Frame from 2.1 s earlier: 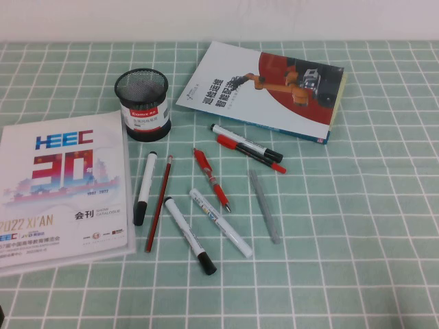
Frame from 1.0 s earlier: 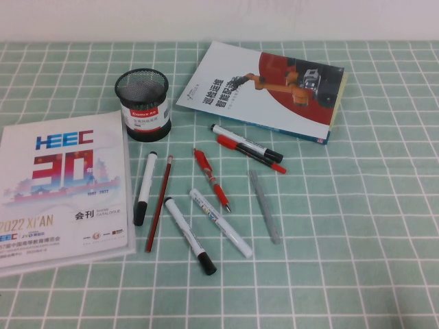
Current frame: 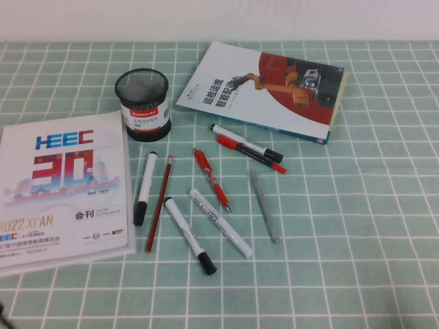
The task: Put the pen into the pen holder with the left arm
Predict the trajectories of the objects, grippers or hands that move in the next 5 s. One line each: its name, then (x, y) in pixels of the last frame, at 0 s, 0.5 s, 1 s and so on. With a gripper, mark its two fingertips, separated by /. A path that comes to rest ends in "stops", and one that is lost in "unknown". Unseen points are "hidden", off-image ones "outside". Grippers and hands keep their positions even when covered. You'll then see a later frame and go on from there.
white marker with black cap: (145, 188) (145, 188) (145, 188) (145, 188) (145, 188) (145, 188) (145, 188) (145, 188) (146, 188) (148, 189) (145, 146)
robot's left gripper: outside (36, 199)/(36, 199) (86, 157)/(86, 157) (135, 154)/(135, 154) (142, 165)/(142, 165) (144, 176)/(160, 178) (136, 185)/(152, 187) (138, 189)/(154, 193) (139, 192)/(155, 196) (143, 194)/(152, 197) (138, 177)/(145, 179)

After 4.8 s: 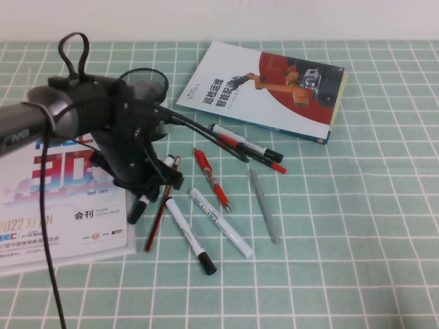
white marker with black cap: (151, 189) (136, 82) (127, 19) (131, 26) (138, 48) (140, 70) (142, 85) stops
robot's left gripper: (145, 194)/(152, 196) (131, 110)/(139, 112) (131, 28)/(140, 29) (131, 35)/(138, 36) (136, 59)/(143, 59) (133, 63)/(147, 63) (129, 38)/(145, 41) (115, 23)/(115, 24) (15, 123)/(15, 123) outside outside

